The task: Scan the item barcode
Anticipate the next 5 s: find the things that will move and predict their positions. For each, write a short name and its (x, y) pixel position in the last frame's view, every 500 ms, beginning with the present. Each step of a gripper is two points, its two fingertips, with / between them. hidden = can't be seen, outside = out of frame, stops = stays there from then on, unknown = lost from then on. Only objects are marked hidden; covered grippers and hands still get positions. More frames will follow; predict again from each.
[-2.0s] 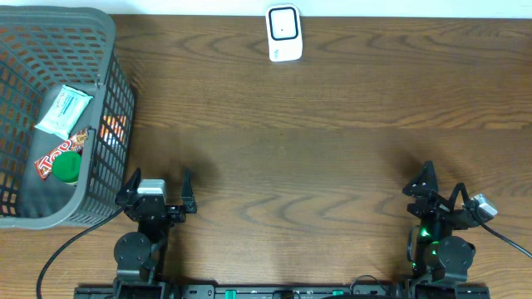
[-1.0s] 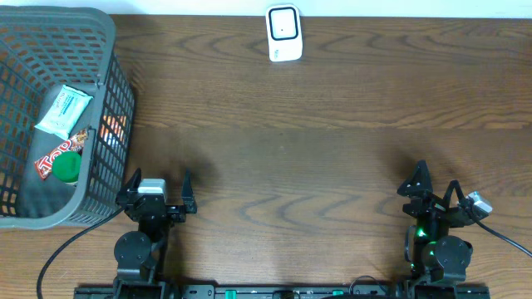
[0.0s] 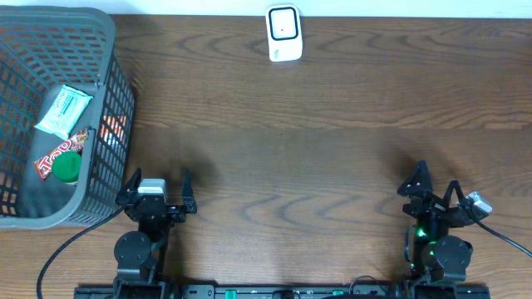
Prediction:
robot's left gripper: (141, 170)/(186, 171) (141, 170)/(186, 171) (141, 170)/(186, 171) (160, 174)/(202, 181) (159, 179)/(203, 191) (173, 176)/(213, 186) (160, 155)/(202, 155) (144, 152)/(189, 149) (79, 151)/(126, 128) (51, 171)/(90, 135) (44, 162)/(82, 126)

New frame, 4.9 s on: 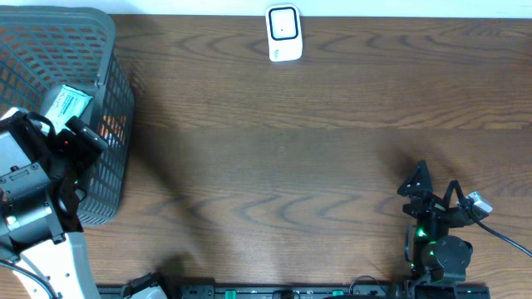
robot's left gripper: (49, 165)/(86, 129) (11, 156)/(46, 115) (34, 164)/(63, 128) (45, 168)/(73, 133) (46, 169)/(74, 134) (50, 171)/(77, 137) (54, 174)/(81, 141) (66, 184)/(92, 152) (66, 184)/(92, 152) (65, 183)/(92, 152) (74, 194)/(96, 160)

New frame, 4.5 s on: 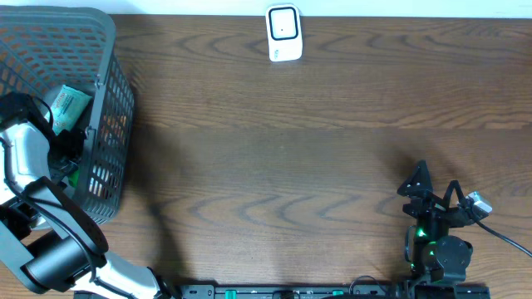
white jar with green lid: (76, 173) hidden hidden hidden (66, 168) (64, 161) (71, 151) (78, 141) (154, 121) (215, 120) (222, 117)
robot's left gripper: (65, 183)/(92, 152) (74, 194)/(96, 160) (91, 199)/(104, 174) (89, 198)/(103, 174) (64, 177)/(79, 151) (47, 173)/(63, 144) (45, 165)/(65, 136) (58, 143)/(79, 120) (156, 111)/(184, 102) (202, 107)/(232, 102) (192, 108)/(219, 101)

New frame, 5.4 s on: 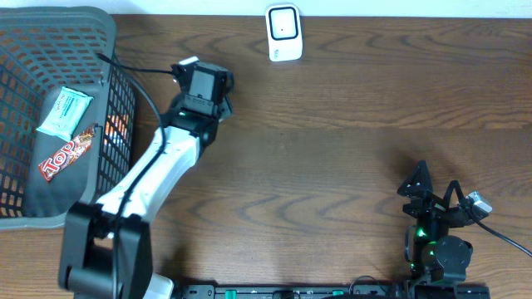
robot's left gripper: (190, 103)/(215, 93) (210, 119)/(234, 112) (219, 120)/(243, 114) (220, 122)/(243, 115) (219, 122)/(243, 115) (208, 103)/(246, 91) (219, 112)/(256, 102) (236, 116)/(273, 110) (253, 116)/(287, 116) (242, 97)/(265, 103) (235, 97)/(256, 106)

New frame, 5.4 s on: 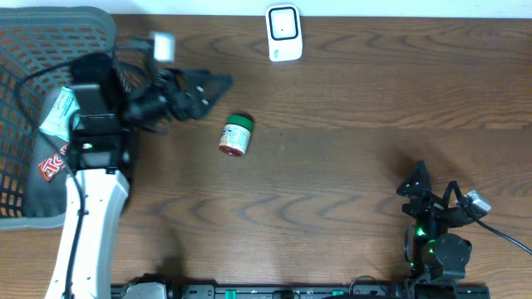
red Top candy bar: (66, 154) hidden (66, 154) (66, 154) (66, 155) (66, 149) (64, 147) (127, 132) (206, 115) (262, 117) (284, 147)
light teal wipes packet: (65, 114) hidden (65, 114) (65, 114) (66, 113) (66, 112) (67, 121) (68, 126) (70, 129) stops
robot's left gripper: (206, 70)/(227, 75) (82, 29)/(106, 25) (2, 114)/(15, 72) (34, 144)/(46, 103) (68, 167)/(73, 130) (69, 151)/(70, 143) (74, 153)/(74, 151) (24, 102)/(24, 100) (135, 71)/(136, 69) (265, 119)/(268, 118) (271, 143)/(287, 139)

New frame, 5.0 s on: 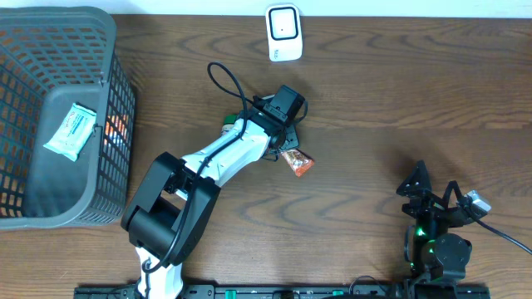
light teal wipes packet: (71, 131) (71, 131) (71, 131) (71, 131) (71, 131) (71, 131) (72, 127) (75, 120) (73, 116) (147, 97) (220, 78)
robot's left gripper: (271, 143)/(287, 139) (267, 128)/(306, 122) (220, 95)/(268, 95) (34, 114)/(83, 78) (13, 144)/(32, 100) (47, 162)/(61, 124) (61, 169)/(74, 133) (78, 135)/(78, 133) (64, 133)/(64, 131) (41, 109)/(42, 107) (176, 82)/(178, 81)

